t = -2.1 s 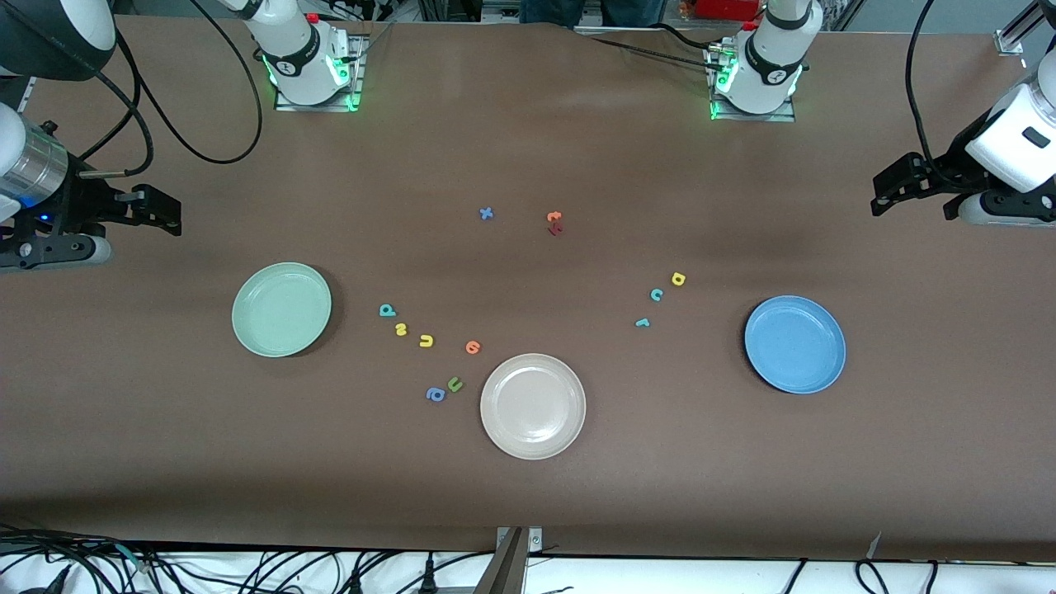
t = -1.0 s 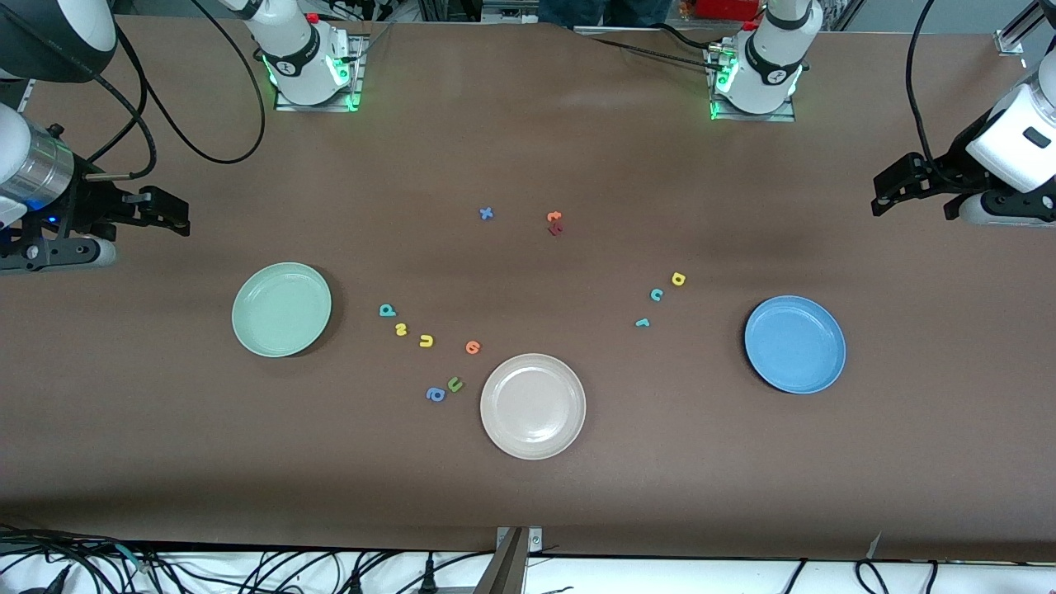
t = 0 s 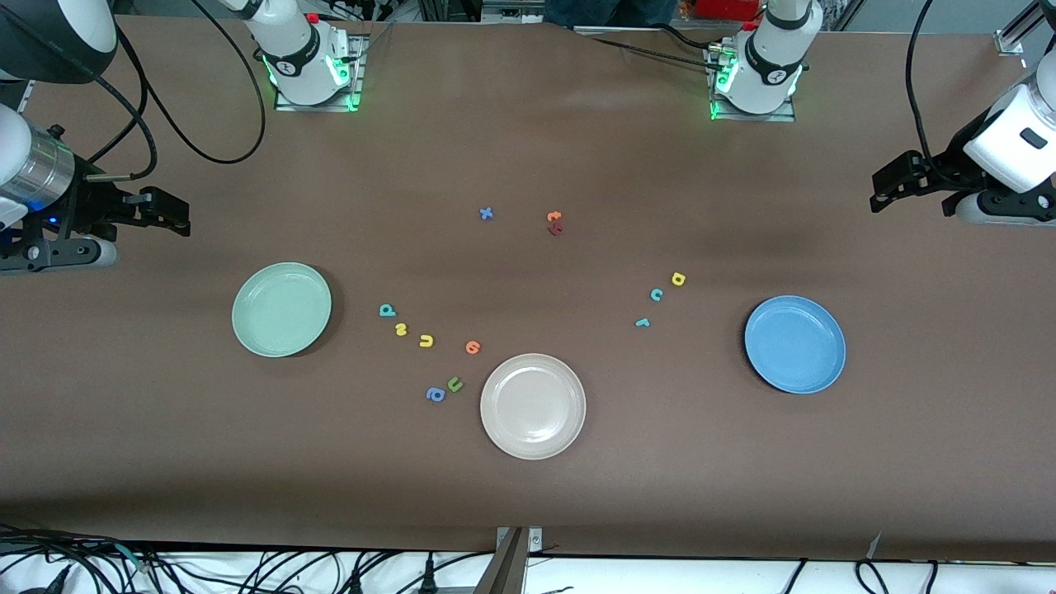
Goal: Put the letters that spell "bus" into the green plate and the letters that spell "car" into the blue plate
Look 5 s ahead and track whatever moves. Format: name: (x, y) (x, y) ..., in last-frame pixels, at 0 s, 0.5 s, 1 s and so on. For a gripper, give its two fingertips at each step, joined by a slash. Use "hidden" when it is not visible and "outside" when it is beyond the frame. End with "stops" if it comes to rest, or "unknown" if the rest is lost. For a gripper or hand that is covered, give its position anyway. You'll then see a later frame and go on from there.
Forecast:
robot's left gripper: (875, 205)/(940, 209) (872, 208)/(937, 211) (869, 211)/(934, 214) (869, 211)/(934, 214) (869, 211)/(934, 215) (869, 211)/(933, 215) (867, 212)/(930, 216) (787, 254)/(843, 264) (682, 279)/(728, 296) (645, 275)/(683, 296) (643, 284)/(668, 299)
robot's right gripper: (119, 235)/(185, 230) (116, 235)/(183, 231) (116, 235)/(183, 231) (115, 235)/(182, 231) (115, 235)/(182, 231) (115, 235)/(182, 231) (115, 235)/(182, 231) (116, 235)/(182, 231) (121, 246)/(187, 241) (177, 254)/(238, 244) (269, 273)/(323, 256)

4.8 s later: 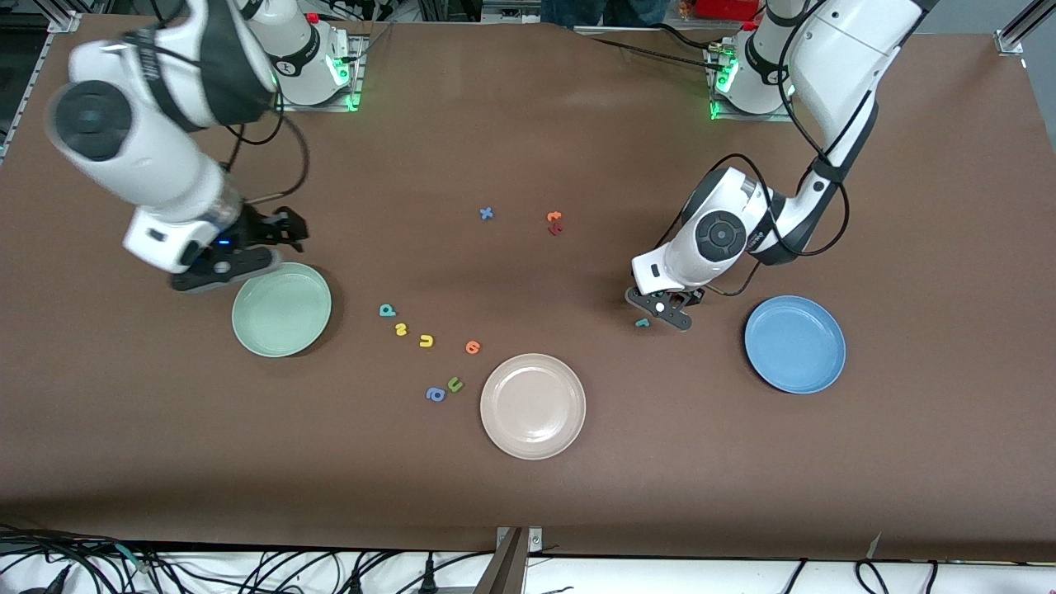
robot's left gripper: (642, 282)/(667, 296) (647, 286)/(668, 299) (653, 290)/(662, 296) (727, 304)/(738, 310) (783, 317)/(800, 329) (742, 300)/(781, 325) (678, 280)/(719, 297) (658, 268)/(692, 281) (660, 269)/(688, 280) (671, 277)/(683, 282) (712, 297)/(725, 302)
robot's right gripper: (242, 265)/(298, 249) (307, 282)/(356, 273) (340, 297)/(379, 293) (372, 302)/(408, 300) (368, 307)/(401, 305) (371, 308)/(402, 307) (372, 312)/(402, 311) (377, 314)/(397, 313) (379, 316)/(395, 315) (346, 327)/(363, 324) (288, 333)/(305, 329)

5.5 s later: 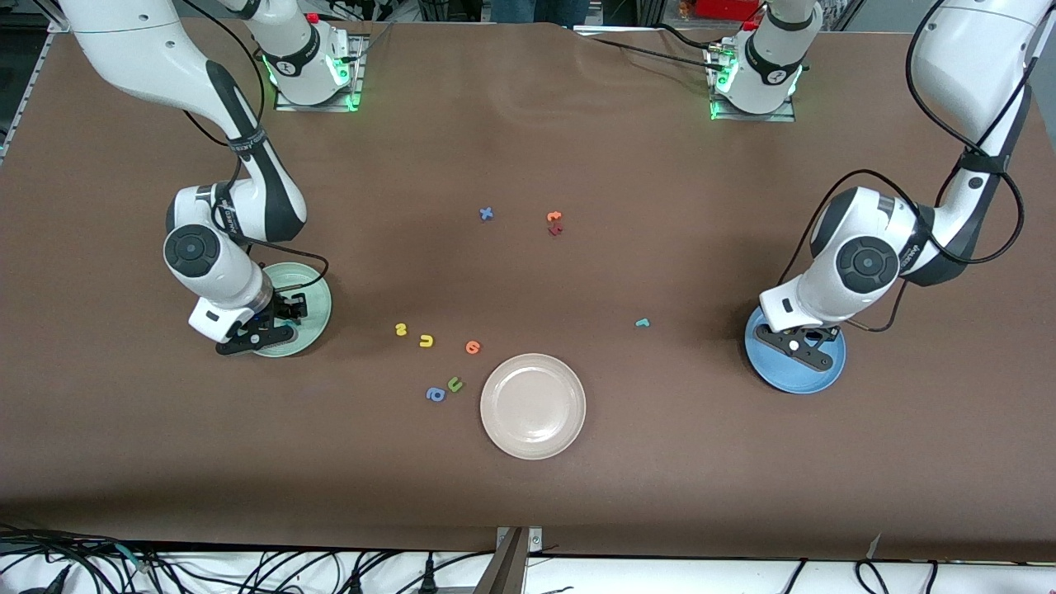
teal letter r: (642, 322) (642, 322) hidden hidden hidden hidden hidden hidden hidden hidden (805, 346)
robot's left gripper: (777, 323)/(790, 330) (736, 316)/(773, 336) (650, 306)/(695, 318) (623, 306)/(660, 313) (626, 312)/(652, 316) (627, 316)/(648, 319) (636, 322)/(649, 324) (703, 335)/(718, 338) (790, 339)/(808, 345) (756, 327)/(802, 344) (789, 276)/(849, 290)
robot's right gripper: (270, 327)/(297, 321) (277, 328)/(312, 322) (354, 327)/(388, 325) (379, 338)/(410, 335) (381, 340)/(411, 337) (384, 339)/(413, 337) (384, 336)/(411, 334) (384, 329)/(411, 327) (384, 328)/(410, 326) (393, 328)/(403, 327) (378, 331)/(389, 330)

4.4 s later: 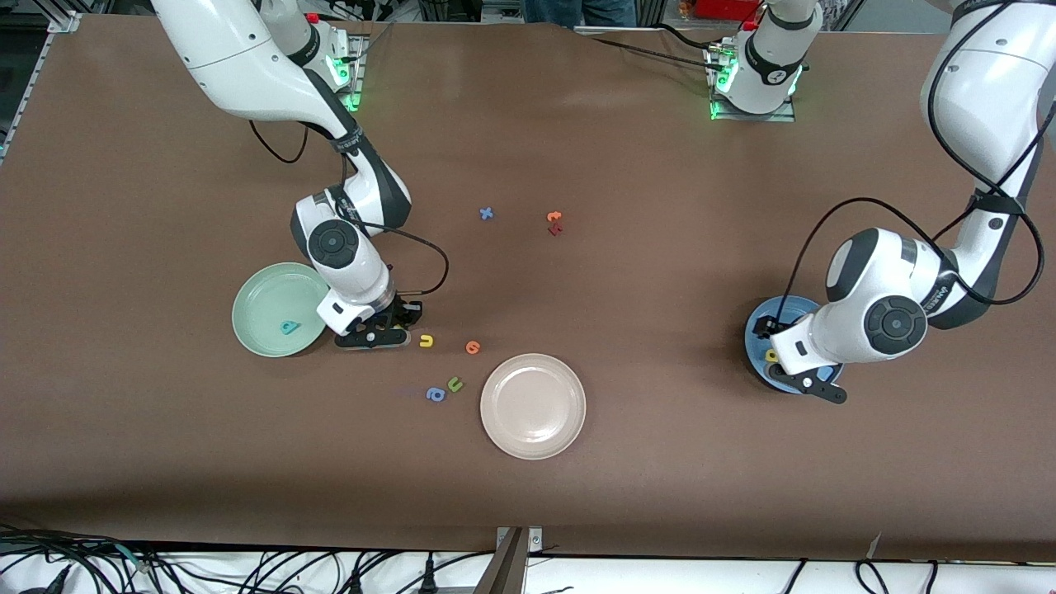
robot's left gripper: (760, 332)/(800, 347) (774, 291)/(829, 306) (816, 260)/(884, 270) (842, 263)/(906, 266) (843, 233)/(910, 236) stops
robot's right gripper: (391, 328)/(405, 327) (389, 330)/(400, 329) (318, 333)/(329, 330) (269, 321)/(279, 317) (258, 318)/(291, 308) (324, 321)/(369, 318) (379, 346)/(424, 335) (396, 347)/(434, 345) (411, 340)/(444, 341) stops

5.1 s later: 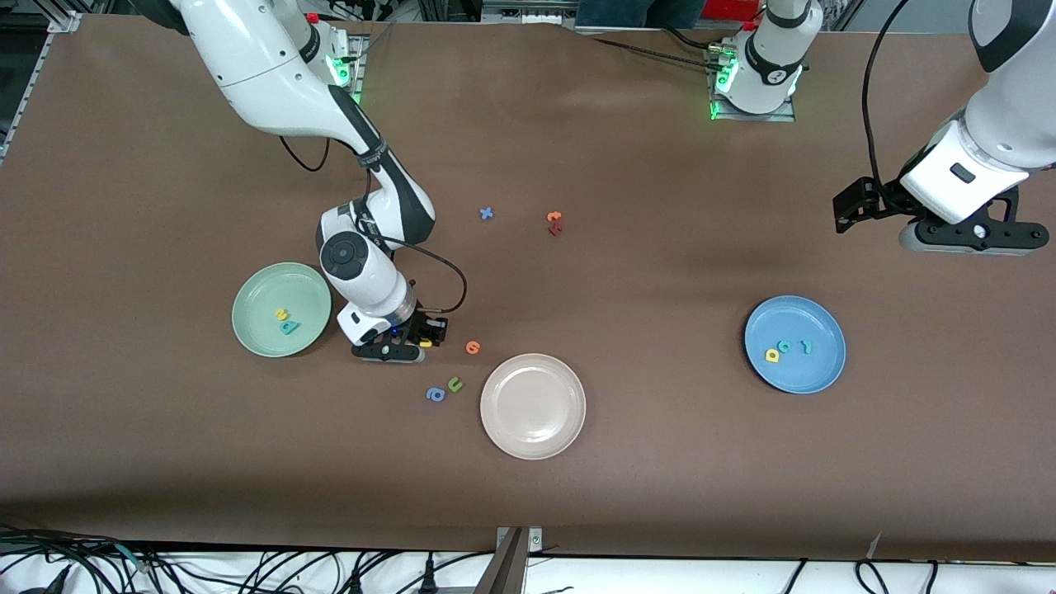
yellow letter u: (426, 340) (427, 343) (376, 342) (323, 337) (309, 323) (297, 310) stops
robot's left gripper: (840, 226)/(906, 229) (840, 226)/(906, 229) (841, 226)/(907, 229) (841, 226)/(907, 229) (841, 226)/(907, 229) (844, 226)/(910, 229) (845, 226)/(911, 229) (845, 222)/(910, 225) (869, 219)/(933, 224) (874, 219)/(938, 226) (878, 222)/(944, 232)
robot's right gripper: (418, 341)/(437, 342) (422, 341)/(436, 342) (396, 346)/(410, 345) (297, 332)/(311, 328) (282, 313)/(302, 306) (241, 309)/(287, 295) (130, 247)/(192, 231) (87, 238)/(158, 222) (89, 239)/(163, 223) (85, 239)/(155, 226) (106, 240)/(173, 227)

